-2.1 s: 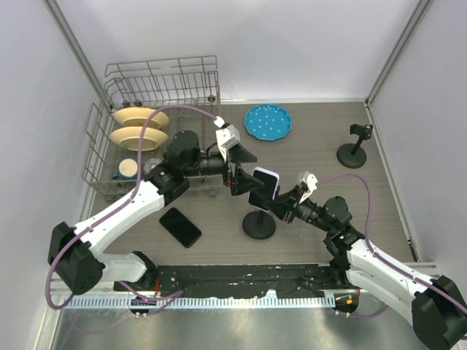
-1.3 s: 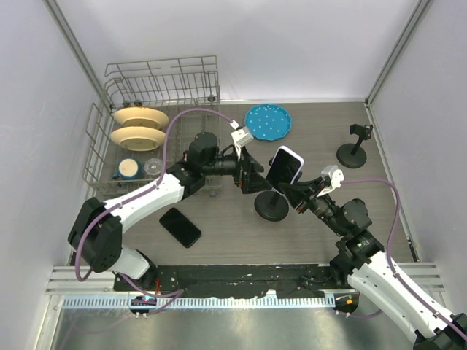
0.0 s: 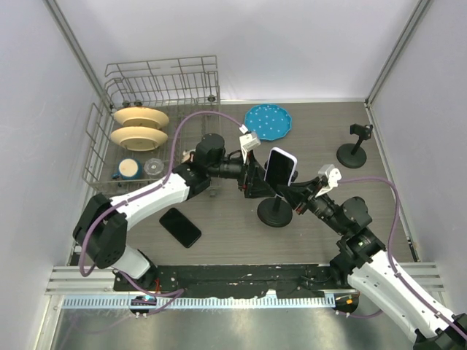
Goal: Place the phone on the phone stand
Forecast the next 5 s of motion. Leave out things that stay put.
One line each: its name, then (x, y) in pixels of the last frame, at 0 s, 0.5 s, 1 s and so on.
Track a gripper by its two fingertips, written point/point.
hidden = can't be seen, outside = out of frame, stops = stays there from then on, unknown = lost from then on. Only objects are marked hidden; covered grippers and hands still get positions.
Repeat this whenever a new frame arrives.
phone in lavender case: (280, 171) (273, 169) (275, 175) (280, 183) (285, 184) (284, 184) (287, 182) (308, 174) (362, 166) (377, 162) (377, 164)
black phone stand: (277, 199) (277, 194) (278, 194) (281, 197) (284, 196) (284, 197) (287, 196) (308, 190) (360, 185) (374, 182) (374, 184)
robot's left gripper: (269, 178)/(275, 192) (246, 152)/(261, 170) (233, 146)/(252, 161) (232, 144)/(251, 160) (232, 144)/(251, 160) (230, 142)/(249, 161) (229, 142)/(249, 161) (231, 143)/(250, 161) (245, 158)/(264, 184) (246, 179)/(266, 211) (245, 178)/(265, 210)
robot's right gripper: (279, 185)/(281, 183) (274, 180)/(276, 178) (277, 185)/(279, 183) (279, 188)/(294, 179) (281, 180)/(301, 174) (281, 180)/(296, 173) (284, 179)/(289, 176) (310, 166)/(313, 164) (372, 157)/(376, 157) (375, 154)/(378, 153) (371, 159)/(375, 157)

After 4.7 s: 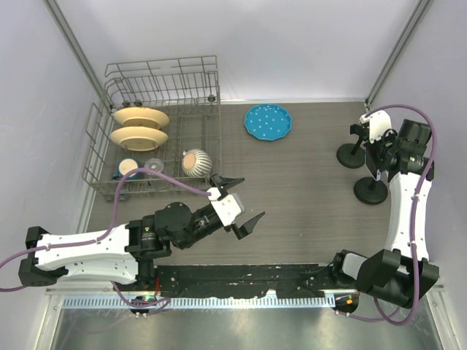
black phone stand: (354, 147) (354, 147) (354, 147) (354, 147) (354, 147) (353, 147) (345, 148) (302, 150) (270, 189) (263, 190) (263, 190)
robot's left gripper: (245, 180)/(265, 211) (245, 178)/(265, 209) (244, 177)/(265, 208) (245, 174)/(265, 201) (244, 172)/(264, 198) (244, 172)/(264, 199) (243, 171)/(263, 197) (236, 164)/(258, 189) (225, 156)/(251, 179) (212, 156)/(239, 172) (189, 177)/(217, 179)
robot's right gripper: (372, 156)/(375, 154) (370, 164)/(380, 160) (374, 156)/(403, 149) (379, 119)/(409, 125) (362, 129)/(383, 131) (360, 133)/(371, 133) (353, 132)/(359, 131) (304, 140)/(311, 137) (274, 183)/(279, 178) (264, 184)/(268, 179) (264, 185)/(271, 179)

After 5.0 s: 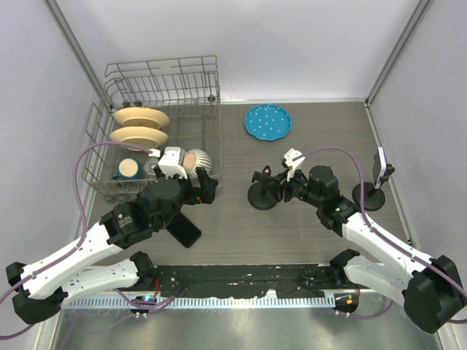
black phone: (180, 227) (180, 227) (180, 227) (180, 227) (180, 227) (180, 227) (180, 227) (180, 226) (177, 216) (201, 172) (222, 146)
robot's left gripper: (189, 178)/(216, 179) (167, 210)/(192, 198) (168, 229)/(189, 213) (175, 235)/(194, 216) (172, 237)/(190, 218) (172, 241)/(189, 221) (173, 241)/(190, 222) (177, 238)/(188, 224) (176, 228)/(186, 214) (189, 185)/(202, 178) (223, 143)/(240, 146)
robot's right gripper: (264, 185)/(271, 179) (263, 193)/(280, 182) (262, 191)/(278, 178) (262, 191)/(278, 178) (261, 192)/(277, 179) (261, 192)/(277, 179) (261, 193)/(277, 180) (263, 186)/(280, 180) (260, 183)/(276, 176) (262, 173)/(279, 167) (268, 153)/(289, 154)

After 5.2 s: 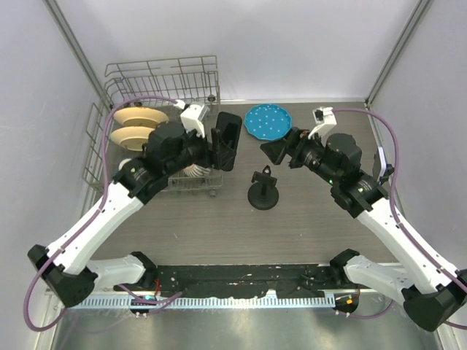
black phone: (226, 141) (220, 154) (223, 155) (235, 166) (255, 188) (254, 197) (250, 198) (246, 194) (245, 196) (245, 197) (223, 177)
robot's left gripper: (217, 146)/(235, 152) (211, 156)/(228, 163) (213, 156)/(231, 163) (220, 158)/(241, 173) (234, 165)/(246, 188) (251, 183)/(252, 196) (250, 185)/(250, 188) (243, 180)/(244, 182) (251, 181)/(252, 188) (251, 186)/(252, 189) (224, 162)/(226, 164)
robot's right gripper: (262, 146)/(280, 146) (229, 147)/(242, 142) (226, 142)/(228, 141) (239, 154)/(242, 153) (255, 183)/(256, 180) (257, 190)/(257, 187) (253, 191)/(253, 185) (243, 202)/(244, 193) (242, 200)/(242, 197) (243, 202)/(243, 200) (248, 180)/(259, 173)

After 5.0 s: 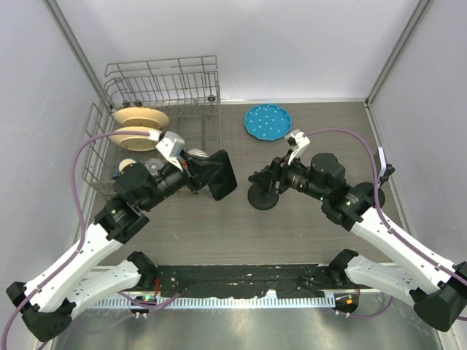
black phone stand: (263, 190) (263, 190) (262, 189) (262, 190) (259, 190) (250, 202) (247, 205) stops
black phone: (220, 175) (208, 168) (209, 169) (212, 170) (218, 176) (228, 177) (237, 167) (227, 153) (230, 165) (243, 175) (251, 183)
robot's left gripper: (219, 160)/(222, 162) (206, 153)/(209, 154) (208, 154)/(211, 155) (211, 155)/(214, 157) (219, 162)/(222, 164) (232, 173)/(234, 176) (238, 150)/(240, 153) (224, 139)/(227, 141) (230, 151)/(232, 154) (249, 162)/(251, 165) (254, 169)/(254, 172)
robot's right gripper: (250, 178)/(261, 171) (267, 178)/(279, 178) (264, 177)/(277, 177) (266, 183)/(277, 182) (265, 185)/(271, 182) (257, 200)/(261, 196) (256, 201)/(263, 195) (261, 197)/(262, 196) (259, 196)/(266, 190) (272, 198)/(283, 190) (264, 204)/(272, 198)

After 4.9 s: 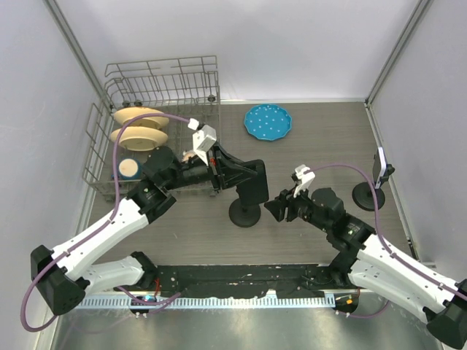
black phone stand: (245, 207) (245, 207) (245, 207) (246, 208) (247, 209) (246, 210) (244, 215) (244, 215) (252, 206) (263, 197) (266, 190)
black phone: (252, 182) (249, 184) (248, 185) (248, 185) (257, 191) (268, 200) (273, 206) (268, 203) (268, 201) (272, 192) (271, 182)
robot's left gripper: (255, 169)/(256, 172) (252, 172)/(253, 175) (252, 173)/(253, 176) (252, 173)/(253, 176) (269, 182)/(269, 185) (277, 194)/(275, 197) (280, 194)/(278, 197) (275, 192)/(273, 195) (272, 191)/(271, 194) (275, 181)/(276, 184) (275, 170)/(278, 173)
robot's right gripper: (265, 204)/(275, 198) (261, 195)/(268, 189) (260, 196)/(266, 190) (261, 193)/(262, 193) (260, 194)/(261, 193) (259, 193)/(260, 192) (256, 197)/(256, 196) (257, 197)/(257, 196) (265, 191)/(266, 190) (280, 184)/(281, 184) (285, 179)/(286, 179)

